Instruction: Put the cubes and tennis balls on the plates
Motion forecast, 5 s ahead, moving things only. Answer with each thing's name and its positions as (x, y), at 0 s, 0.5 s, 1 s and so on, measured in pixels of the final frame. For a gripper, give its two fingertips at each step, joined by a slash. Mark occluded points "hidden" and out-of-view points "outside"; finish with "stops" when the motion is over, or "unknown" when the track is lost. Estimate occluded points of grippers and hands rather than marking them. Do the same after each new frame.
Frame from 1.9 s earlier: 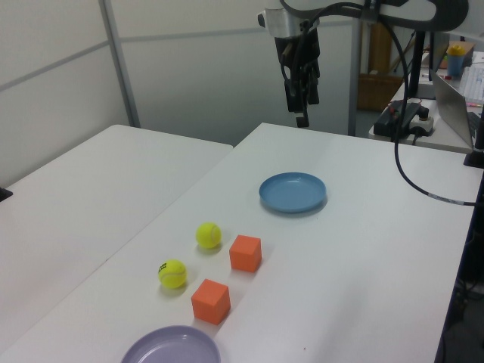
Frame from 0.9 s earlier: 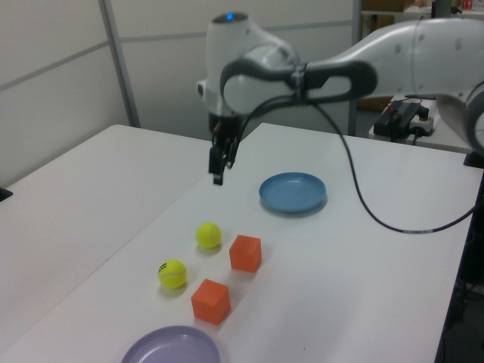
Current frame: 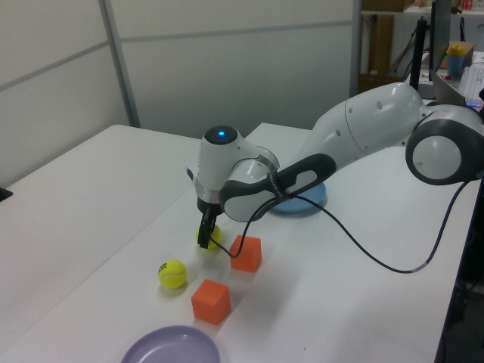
orange cube: (246, 253) (246, 253) (246, 253) (246, 253) (246, 253) (245, 252) (254, 198) (280, 193) (287, 193) stops
gripper: (214, 220)/(206, 245) (210, 225)/(203, 243) (212, 215)/(199, 239) (254, 204)/(249, 231) (259, 229)/(256, 258) (252, 238)/(250, 264) (257, 195)/(251, 213) (297, 178)/(289, 197) (271, 163)/(258, 185) (226, 227)/(213, 256) (226, 272)/(216, 305)

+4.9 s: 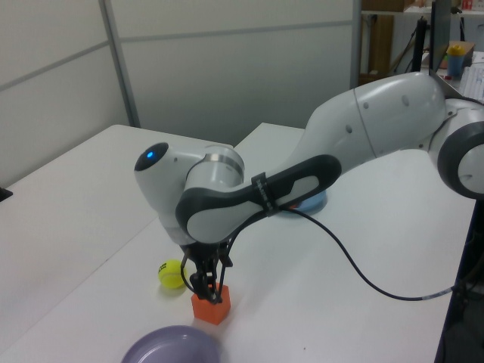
plain yellow tennis ball: hidden hidden (207, 237) (207, 237) (207, 237) (207, 237) (207, 237) (207, 237) (210, 234) (192, 230) (169, 287)
orange cube: (211, 302) (211, 303) (209, 276) (255, 210) (296, 160) (303, 173) (302, 180) (302, 180) (302, 180) (302, 180) hidden
gripper: (229, 264)/(218, 297) (218, 285)/(208, 319) (216, 268)/(207, 291) (258, 172)/(244, 186) (306, 149)/(292, 162) (314, 160)/(298, 175) (279, 144)/(259, 159) (218, 203)/(204, 225) (218, 220)/(208, 245) (204, 219)/(195, 237) (175, 270)/(162, 292)

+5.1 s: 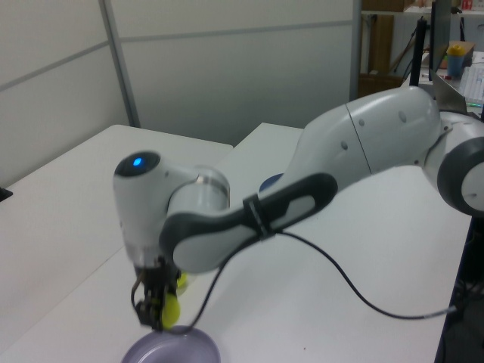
plain yellow tennis ball: (163, 311) (175, 361) (193, 357) (199, 359) (201, 359) stops
yellow tennis ball with black logo: (172, 274) hidden (172, 274) (178, 267) (175, 257) (174, 296) (161, 342) (140, 360) stops
gripper: (171, 300)/(158, 325) (175, 325)/outside (175, 244)/(152, 273) (188, 248)/(170, 275) (184, 248)/(170, 267) (179, 275)/(165, 299) (182, 308)/(161, 345) (217, 179)/(201, 208) (269, 128)/(250, 148) (299, 106)/(278, 124) (314, 91)/(291, 108)

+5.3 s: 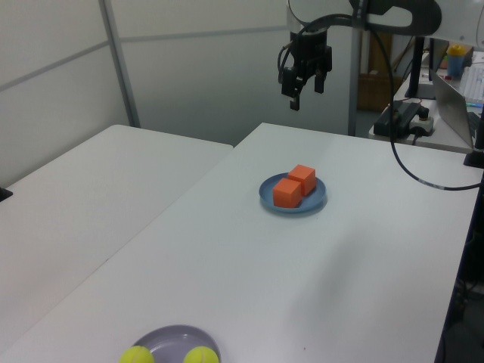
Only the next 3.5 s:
gripper: (319, 92)/(296, 109) (325, 88)/(301, 105) (337, 81)/(312, 96) (338, 83)/(313, 97) (336, 85)/(311, 98) (351, 92)/(325, 105) (360, 87)/(334, 99) (364, 78)/(338, 90)

